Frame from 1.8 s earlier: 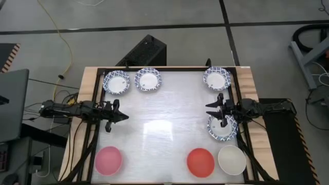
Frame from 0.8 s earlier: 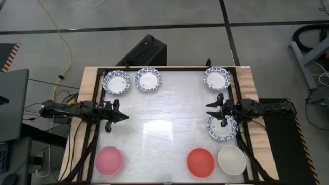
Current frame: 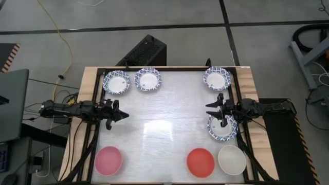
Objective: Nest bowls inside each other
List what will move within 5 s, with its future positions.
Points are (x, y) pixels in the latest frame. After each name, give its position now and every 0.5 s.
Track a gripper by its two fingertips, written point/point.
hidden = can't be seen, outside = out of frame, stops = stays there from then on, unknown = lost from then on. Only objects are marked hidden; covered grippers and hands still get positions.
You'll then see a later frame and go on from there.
robot's left gripper: (129, 116)/(129, 116) (127, 103)/(127, 103) (119, 89)/(119, 89) (113, 85)/(113, 85) (107, 72)/(107, 72) (106, 69)/(106, 70) (106, 78)/(107, 79) (107, 82)/(108, 83) (118, 85)/(119, 86) (133, 102)/(133, 104) (133, 103)/(133, 104)
robot's right gripper: (205, 112)/(205, 106) (205, 110)/(205, 104) (205, 103)/(205, 101) (215, 85)/(213, 85) (223, 71)/(225, 67) (212, 73)/(217, 67) (208, 82)/(214, 75) (210, 89)/(215, 82) (214, 99)/(219, 92) (215, 115)/(219, 107) (216, 130)/(221, 122)

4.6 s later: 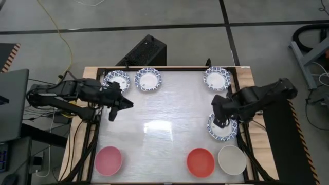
blue patterned paper bowl: (222, 125) (222, 125) (222, 125) (223, 125) (223, 125) (214, 122) (189, 97) (162, 80) (146, 78) stops
robot's left gripper: (133, 104)/(133, 105) (133, 103)/(133, 104) (133, 104)/(133, 106) (132, 101)/(132, 102) (132, 98)/(132, 99) (131, 96)/(131, 97) (131, 89)/(131, 91) (129, 85)/(130, 88) (126, 79)/(127, 82) (133, 81)/(133, 85) (136, 80)/(135, 84)
robot's right gripper: (215, 118)/(219, 110) (216, 133)/(222, 126) (213, 141)/(218, 135) (213, 140)/(218, 133) (215, 138)/(219, 133) (210, 131)/(210, 130) (187, 108)/(187, 108) (159, 90)/(159, 90) (147, 90)/(147, 90) (150, 92)/(150, 92) (150, 93)/(150, 93)

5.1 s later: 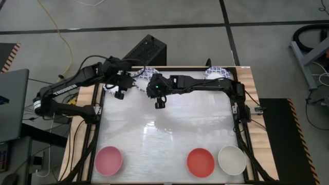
robot's left gripper: (136, 81)/(135, 85) (136, 81)/(135, 84) (130, 77)/(130, 80) (128, 78)/(128, 82) (128, 78)/(128, 82) (127, 77)/(127, 81) (126, 78)/(127, 81) (124, 83)/(125, 87) (122, 90)/(123, 93) (123, 91)/(124, 94) (122, 93)/(123, 95)
robot's right gripper: (150, 93)/(150, 93) (150, 90)/(150, 90) (151, 85)/(151, 85) (151, 86)/(151, 86) (153, 88)/(153, 88) (152, 92)/(152, 89) (146, 88)/(146, 81) (139, 80)/(140, 71) (151, 66)/(153, 56) (160, 64)/(162, 54) (161, 66)/(163, 56)

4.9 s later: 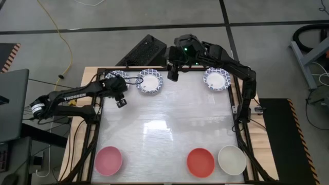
blue patterned paper bowl: (116, 82) (116, 82) (116, 82) (116, 82) (116, 82) (116, 82) (116, 82) (116, 83) (122, 80) (129, 80) (138, 83)
robot's left gripper: (122, 92)/(124, 95) (122, 95)/(123, 98) (123, 97)/(123, 97) (130, 90)/(130, 90) (128, 92)/(129, 95) (125, 89)/(128, 95) (123, 88)/(126, 94) (125, 92)/(125, 92) (126, 89)/(126, 89) (125, 88)/(125, 88) (131, 94)/(131, 94)
robot's right gripper: (161, 65)/(163, 56) (161, 66)/(164, 57) (162, 67)/(164, 58) (162, 68)/(164, 59) (164, 70)/(166, 60) (164, 69)/(166, 59) (164, 69)/(166, 59) (165, 69)/(166, 59) (164, 66)/(165, 58) (161, 67)/(160, 58) (159, 76)/(156, 66)

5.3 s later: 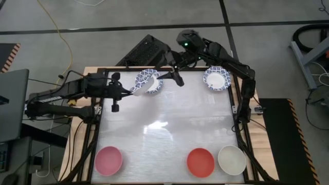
blue patterned paper bowl: (143, 85) (141, 86) (141, 90) (141, 91) (140, 91) (139, 81) (146, 67) (147, 68) (149, 68) (149, 75) (147, 79)
robot's left gripper: (133, 93)/(133, 93) (130, 95)/(130, 95) (130, 97)/(130, 97) (129, 97)/(129, 97) (129, 98)/(129, 98) (128, 93)/(128, 96) (125, 84)/(126, 90) (124, 84)/(126, 89) stops
robot's right gripper: (157, 80)/(153, 70) (148, 85)/(146, 75) (148, 87)/(145, 77) (146, 93)/(143, 85) (146, 91)/(145, 90) (145, 86)/(145, 86) (148, 73)/(148, 73) (148, 69)/(148, 69) (146, 78)/(146, 78) (148, 83)/(148, 83) (146, 87)/(146, 87)

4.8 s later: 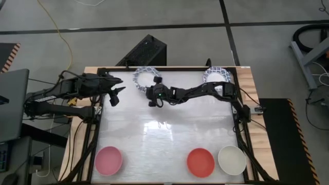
robot's left gripper: (123, 82)/(125, 87) (127, 84)/(129, 89) (127, 84)/(129, 89) (126, 84)/(128, 89) (126, 84)/(128, 89) (126, 83)/(128, 88) (137, 86)/(138, 90) (140, 92)/(140, 92) (141, 94)/(141, 94) (143, 92)/(143, 92) (143, 90)/(143, 90)
robot's right gripper: (146, 88)/(146, 88) (146, 89)/(146, 89) (148, 89)/(148, 89) (144, 92)/(146, 87) (141, 92)/(142, 87) (135, 87)/(136, 85) (161, 74)/(161, 74) (160, 83)/(160, 83) (157, 87)/(157, 87) (159, 84)/(159, 84) (156, 86)/(156, 86)

